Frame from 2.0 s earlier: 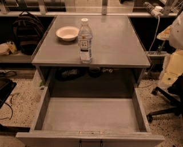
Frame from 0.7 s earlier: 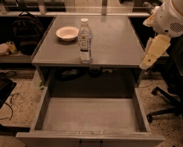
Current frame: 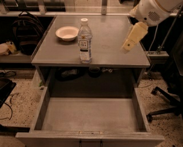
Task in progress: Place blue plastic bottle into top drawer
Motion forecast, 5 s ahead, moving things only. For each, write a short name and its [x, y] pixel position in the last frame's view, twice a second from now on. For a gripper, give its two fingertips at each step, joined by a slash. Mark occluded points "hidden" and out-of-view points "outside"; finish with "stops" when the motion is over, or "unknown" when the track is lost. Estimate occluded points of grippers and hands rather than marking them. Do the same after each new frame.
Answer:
robot gripper: [123, 51]/[124, 44] [113, 48]/[114, 42] [102, 45]/[104, 39] [97, 44]/[99, 38] [92, 44]/[94, 38] [88, 46]/[90, 40] [84, 48]/[86, 42] [81, 48]/[83, 42] [79, 47]/[82, 41] [77, 45]/[80, 39] [78, 42]/[81, 37]

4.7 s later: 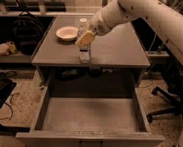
clear plastic tea bottle: [84, 42] [86, 40] [90, 38] [94, 38] [93, 45] [94, 65] [96, 84] [97, 98] [98, 103] [98, 105] [98, 106]
robot gripper: [77, 44]/[80, 39] [79, 42]/[82, 36] [83, 41]/[86, 35] [85, 41]/[88, 35] [85, 47]/[88, 42] [86, 67]/[89, 61] [89, 86]/[91, 80] [91, 101]/[93, 95] [93, 107]/[95, 100] [93, 108]/[95, 102] [93, 109]/[95, 103]

